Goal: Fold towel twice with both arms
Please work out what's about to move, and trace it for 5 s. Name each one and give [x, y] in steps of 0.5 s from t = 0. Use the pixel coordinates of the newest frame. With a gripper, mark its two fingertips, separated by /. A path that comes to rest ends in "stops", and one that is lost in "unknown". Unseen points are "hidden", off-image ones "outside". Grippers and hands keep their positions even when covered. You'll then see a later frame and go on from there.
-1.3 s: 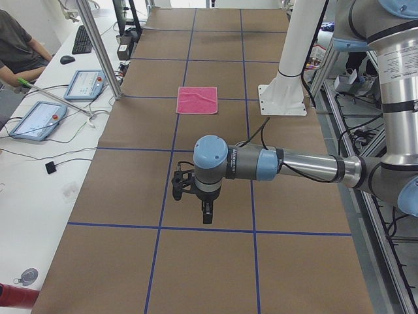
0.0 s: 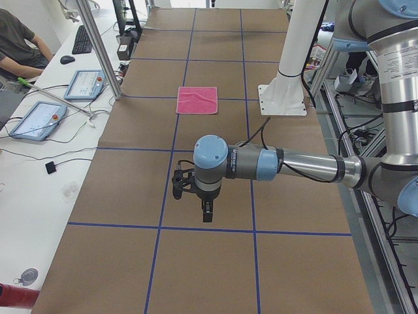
robot's left gripper: [206, 217]/[206, 193] [206, 215]/[206, 192] [204, 214]/[205, 191] [202, 212]/[204, 188] [199, 207]/[201, 184] [187, 183]/[188, 161] [185, 167]/[185, 147] [186, 150]/[184, 131] [189, 134]/[186, 117] [196, 125]/[192, 110] [201, 116]/[197, 102]
robot's right gripper: [215, 7]/[216, 1] [214, 8]/[215, 3] [213, 12]/[214, 9] [210, 23]/[212, 20] [208, 33]/[210, 31] [208, 49]/[212, 46] [211, 69]/[215, 66] [212, 80]/[216, 77] [211, 79]/[214, 76] [208, 80]/[213, 77] [211, 86]/[216, 81]

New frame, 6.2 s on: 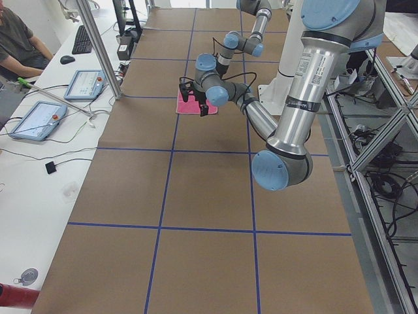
robot's left gripper: [202, 115]/[197, 101] [202, 116]/[197, 101] [203, 116]/[198, 102] [210, 111]/[205, 98] [216, 106]/[210, 93] [220, 106]/[213, 95] [220, 109]/[214, 99] [221, 109]/[216, 102] [220, 109]/[217, 105] [219, 109]/[218, 108] [219, 105]/[219, 105]
robot's right gripper: [213, 90]/[216, 86] [214, 88]/[214, 88] [214, 86]/[214, 86] [215, 82]/[215, 82] [216, 81]/[216, 80] stops

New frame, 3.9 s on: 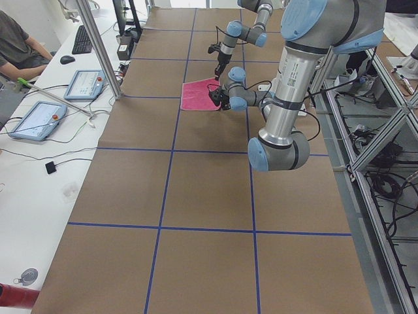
pink and gray towel: [201, 96] [200, 95] [199, 95] [199, 94] [196, 95] [194, 96] stops
robot's left gripper: [220, 109]/[217, 105] [219, 110]/[218, 107] [219, 106]/[219, 106] [214, 99]/[214, 99] [199, 98]/[199, 98] [189, 99]/[189, 99] [188, 102]/[188, 102] [185, 103]/[185, 103] [181, 104]/[174, 95] [181, 99]/[172, 87] [181, 98]/[171, 86]
robot's right gripper: [217, 80]/[217, 80] [217, 80]/[217, 80] [217, 79]/[217, 79] [213, 75]/[213, 74] [203, 74]/[203, 74] [193, 78]/[193, 78] [188, 78]/[189, 78] [181, 79]/[187, 77] [177, 76]/[187, 73] [184, 78]/[193, 75] [190, 83]/[199, 79]

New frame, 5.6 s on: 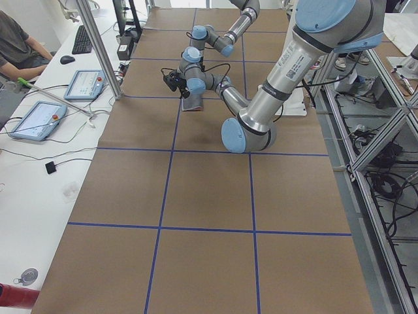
pink and gray towel: [192, 97] [192, 97] [192, 97] [192, 97] [192, 97] [192, 97] [192, 97] [192, 97] [197, 97] [204, 96] [210, 96]
robot's right gripper: [191, 84]/[199, 80] [192, 82]/[195, 81] [194, 77]/[197, 77] [197, 77]/[200, 76] [194, 79]/[203, 77] [194, 82]/[201, 80] [195, 81]/[197, 80] [195, 79]/[195, 79] [200, 77]/[200, 77] [215, 80]/[215, 80] [228, 86]/[228, 86]

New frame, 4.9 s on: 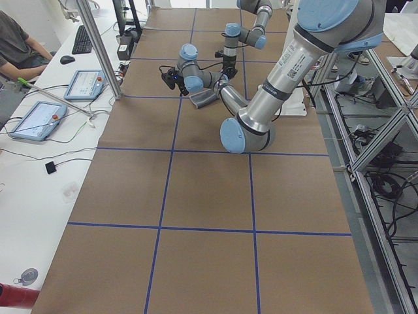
robot's left gripper: [181, 95]/[171, 83] [181, 96]/[172, 84] [182, 96]/[172, 85] [185, 98]/[175, 87] [202, 100]/[193, 90] [224, 103]/[216, 93] [235, 103]/[229, 95] [237, 102]/[232, 95] [236, 101]/[231, 96] [234, 99]/[234, 98] [229, 94]/[229, 94]
robot's right gripper: [226, 85]/[227, 85] [231, 90]/[231, 90] [231, 93]/[231, 93] [218, 85]/[226, 84] [205, 73]/[217, 72] [200, 69]/[212, 68] [200, 69]/[212, 68] [201, 70]/[213, 69] stops

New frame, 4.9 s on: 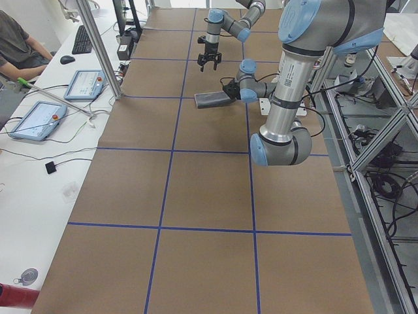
pink and gray towel: [214, 99] [209, 98] [204, 98] [200, 98] [196, 99] [193, 99] [190, 99] stops
robot's left gripper: [231, 95]/[231, 95] [218, 90]/[218, 90] [210, 89]/[209, 89] [198, 89]/[198, 89] [190, 91]/[190, 91] [184, 91]/[183, 91] [180, 89]/[179, 89] [179, 88]/[171, 80] [178, 92]/[167, 81] [183, 100]/[173, 88] [188, 101]/[178, 89]
robot's right gripper: [203, 71]/[215, 70] [202, 70]/[214, 69] [202, 70]/[214, 69] [202, 70]/[214, 68] [202, 70]/[214, 68] [202, 70]/[214, 68] [202, 70]/[214, 68] [203, 69]/[214, 68] [201, 75]/[212, 74] [194, 85]/[205, 83] [199, 92]/[206, 89]

